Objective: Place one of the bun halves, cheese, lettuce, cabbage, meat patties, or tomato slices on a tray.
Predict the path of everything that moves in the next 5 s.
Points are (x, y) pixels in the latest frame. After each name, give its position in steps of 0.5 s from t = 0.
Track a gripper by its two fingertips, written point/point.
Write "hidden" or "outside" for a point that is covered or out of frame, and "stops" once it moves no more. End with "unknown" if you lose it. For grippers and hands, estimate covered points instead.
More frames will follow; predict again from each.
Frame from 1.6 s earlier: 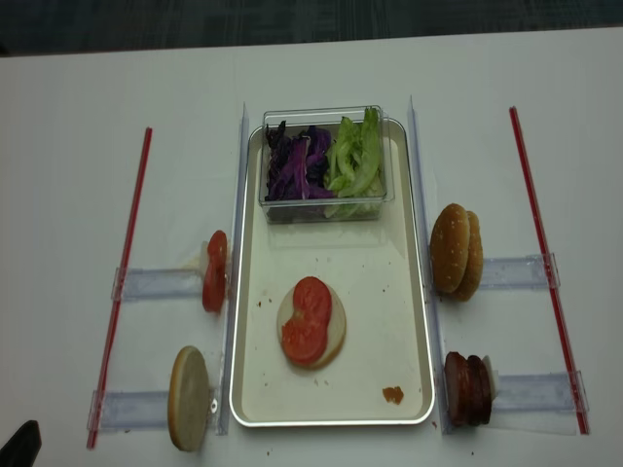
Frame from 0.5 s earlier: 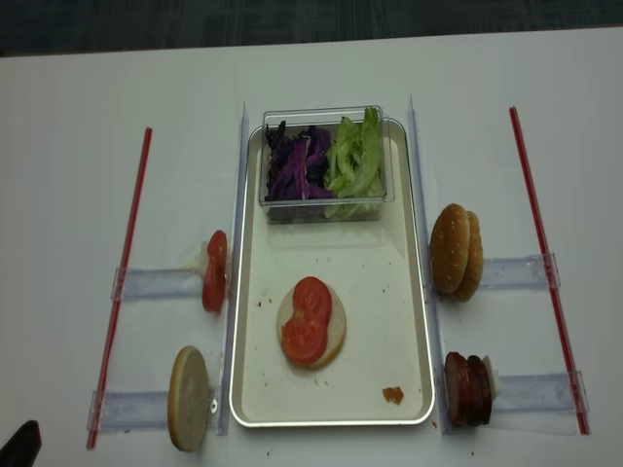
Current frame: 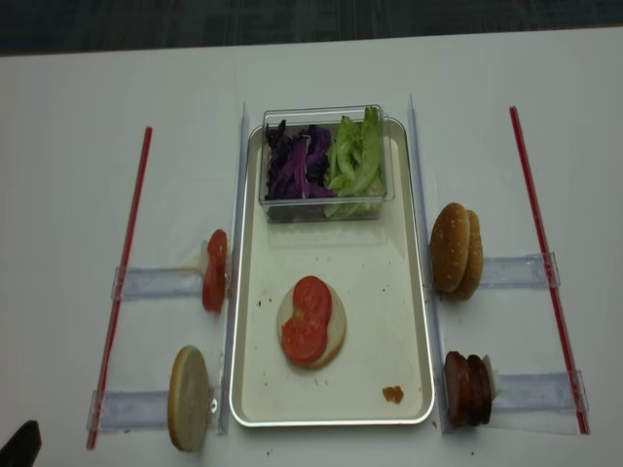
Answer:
right gripper: outside outside outside (593, 268)/(620, 278) (553, 288)/(607, 298) (513, 308)/(594, 318) (470, 341)/(556, 346) (453, 347)/(535, 349) (437, 354)/(516, 354) (428, 364)/(505, 364) (424, 372)/(497, 374)

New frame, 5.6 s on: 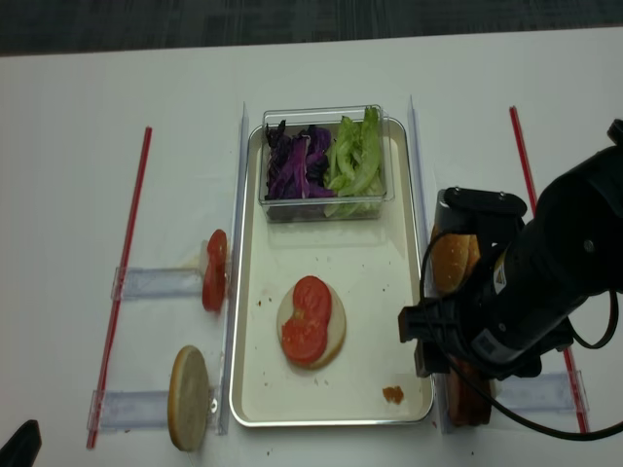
round reddish meat patty slice: (457, 388) (457, 388) (457, 388) (456, 389) (456, 390) (457, 390) (458, 390) (457, 387) (451, 379) (433, 370) (402, 363)
right gripper: (420, 376)/(492, 377) (411, 390)/(483, 390) (407, 401)/(477, 398) (428, 400)/(468, 398) (446, 398)/(463, 397) (449, 398)/(465, 398) (451, 399)/(466, 399) (451, 394)/(467, 396) (449, 384)/(462, 386) (431, 376)/(445, 378) (399, 370)/(413, 372)

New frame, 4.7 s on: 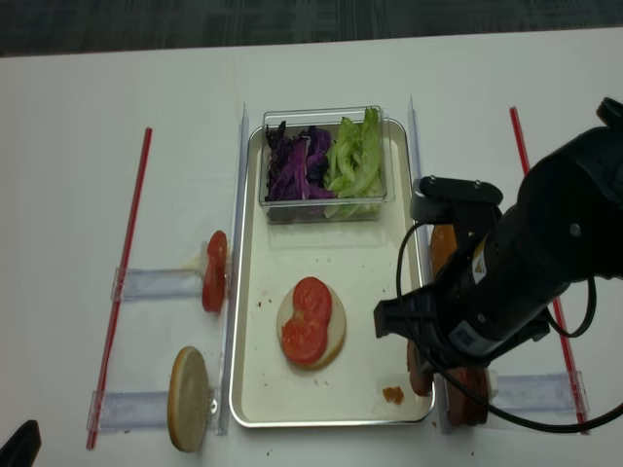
round reddish meat patty slice: (421, 363) (388, 364) (353, 354) (326, 325) (307, 308) (305, 306) (307, 306) (309, 306) (312, 308) stops
right gripper: (418, 370)/(431, 372) (385, 370)/(398, 373) (351, 360)/(363, 364) (326, 329)/(336, 334) (307, 310)/(316, 317) (306, 307)/(314, 314) (309, 307)/(318, 314) (313, 307)/(321, 314) (315, 315)/(335, 321) (317, 320)/(345, 325) (325, 310)/(354, 312)

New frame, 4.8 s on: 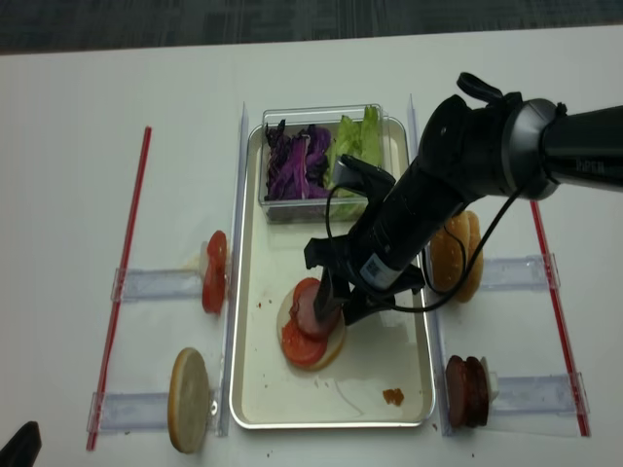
right gripper: (318, 320)/(347, 324) (335, 294)/(366, 295) (354, 255)/(388, 251) (361, 221)/(396, 215) (377, 190)/(413, 184) (448, 160)/(485, 156) (544, 140)/(586, 141) (571, 166)/(617, 166) outside outside outside

